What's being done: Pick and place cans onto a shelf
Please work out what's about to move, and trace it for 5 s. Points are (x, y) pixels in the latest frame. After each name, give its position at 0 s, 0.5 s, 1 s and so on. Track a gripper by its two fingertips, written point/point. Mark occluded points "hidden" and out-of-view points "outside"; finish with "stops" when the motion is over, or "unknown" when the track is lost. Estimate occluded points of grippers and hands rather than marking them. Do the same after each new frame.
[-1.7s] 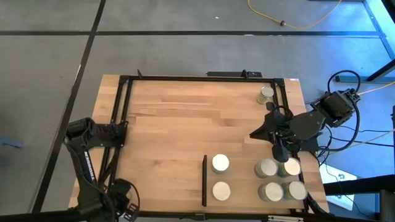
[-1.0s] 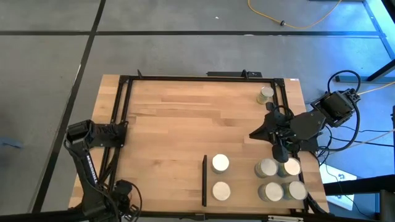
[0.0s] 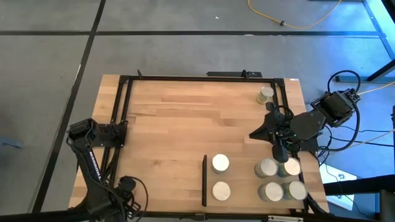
robot's left gripper: (124, 195)/(124, 195) (145, 180)/(145, 180) (173, 143)/(173, 143) (199, 111)/(199, 111) (203, 115)/(203, 115) (205, 120)/(205, 120) (207, 119)/(207, 120) (202, 105)/(202, 107) (183, 88)/(183, 90) (170, 84)/(171, 86) (165, 85)/(165, 87)
robot's right gripper: (250, 138)/(250, 136) (250, 138)/(250, 136) (252, 140)/(252, 139) (250, 133)/(250, 132) (248, 121)/(248, 119) (247, 118)/(247, 116) (247, 118)/(247, 117) (248, 118)/(249, 117) (233, 105)/(233, 104) (216, 109)/(216, 105) (209, 126)/(208, 123)

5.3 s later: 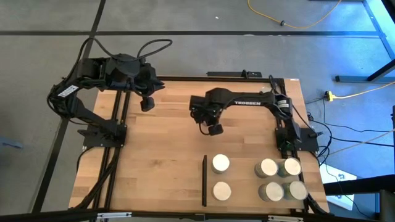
red and yellow can: hidden hidden hidden hidden hidden (213, 112) (226, 125) (249, 154) (253, 169) (250, 177) (248, 181)
robot's left gripper: (164, 85)/(165, 87) (164, 85)/(164, 87) (164, 85)/(164, 87) (164, 84)/(164, 87) (162, 86)/(162, 88) (162, 86)/(162, 88) (162, 86)/(163, 88) (163, 86)/(163, 88) (168, 88)/(169, 90) (172, 91)/(173, 93) (172, 91)/(173, 93)
robot's right gripper: (209, 123)/(208, 120) (209, 121)/(209, 118) (208, 121)/(208, 121) (205, 119)/(205, 119) (207, 112)/(207, 112) (213, 115)/(213, 115) (232, 120)/(232, 120) (262, 156)/(262, 156) (263, 171)/(263, 171) (258, 179)/(258, 179) (256, 182)/(256, 182)

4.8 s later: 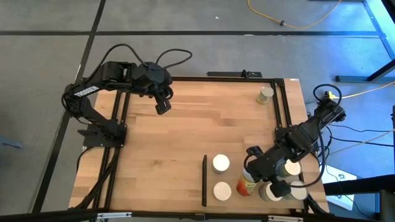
red and yellow can: (248, 181) (247, 181) (247, 181) (245, 179) (244, 177) (242, 169) (244, 168) (244, 168) (244, 168) (245, 172) (246, 176)
robot's right gripper: (256, 182)/(256, 182) (255, 182)/(254, 181) (253, 180)/(252, 178) (253, 180)/(252, 179) (252, 178)/(252, 178) (250, 176)/(250, 176) (250, 177)/(249, 175) (248, 155)/(248, 155) (245, 153)/(245, 153) (245, 162)/(245, 162) (248, 171)/(248, 171)

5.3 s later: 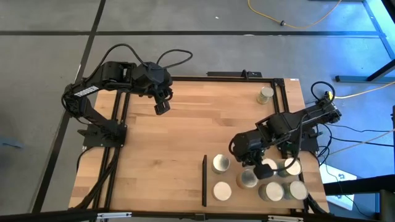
red and yellow can: (247, 179) (248, 179) (248, 181) (248, 186) (248, 191) stops
robot's left gripper: (172, 91)/(173, 93) (172, 91)/(173, 93) (172, 91)/(173, 93) (172, 91)/(173, 93) (171, 91)/(172, 93) (174, 90)/(174, 92) (177, 87)/(177, 89) (181, 82)/(182, 84) (180, 72)/(181, 73) (181, 68)/(182, 70) (182, 67)/(182, 69)
robot's right gripper: (244, 168)/(244, 168) (248, 164)/(248, 164) (249, 171)/(249, 171) (248, 177)/(248, 177) (245, 176)/(245, 176) (245, 141)/(245, 141) (248, 109)/(248, 109) (256, 98)/(259, 96) (262, 99)/(265, 98) (262, 96)/(265, 94) (261, 95)/(264, 93)

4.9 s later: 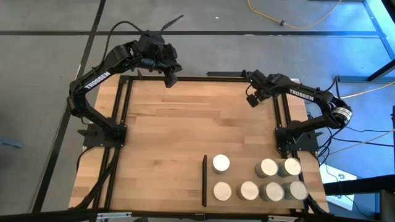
pale green can: (265, 95) (265, 95) (265, 95) (265, 95) hidden (246, 112) (244, 133) (241, 153) (240, 166) stops
robot's left gripper: (182, 67)/(182, 69) (182, 67)/(183, 68) (182, 67)/(182, 68) (182, 67)/(182, 69) (184, 74)/(184, 76) (183, 76)/(183, 78) stops
robot's right gripper: (261, 95)/(263, 93) (261, 96)/(263, 94) (263, 95)/(263, 95) (261, 93)/(261, 93) (251, 98)/(251, 98) (246, 114)/(246, 114) (247, 146)/(247, 146) (244, 164)/(244, 164) (243, 166)/(243, 165) (243, 167)/(243, 165) (245, 168)/(245, 168)

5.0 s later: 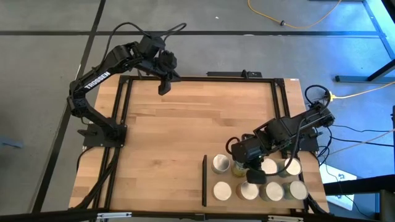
robot's left gripper: (181, 78)/(181, 80) (181, 79)/(181, 81) (182, 81)/(182, 82) (173, 78)/(173, 78) (149, 83)/(149, 83) (117, 98)/(117, 98) (93, 100)/(93, 100) (89, 105)/(89, 105) (106, 101)/(106, 101) (133, 102)/(133, 102) (148, 104)/(148, 104)
robot's right gripper: (245, 168)/(245, 168) (245, 169)/(245, 167) (245, 168)/(245, 168) (241, 146)/(240, 146) (255, 108)/(255, 108) (283, 97)/(283, 97) (288, 103)/(288, 103) (286, 107)/(286, 107) (283, 108)/(283, 108) (279, 110)/(279, 110) (266, 114)/(266, 114)

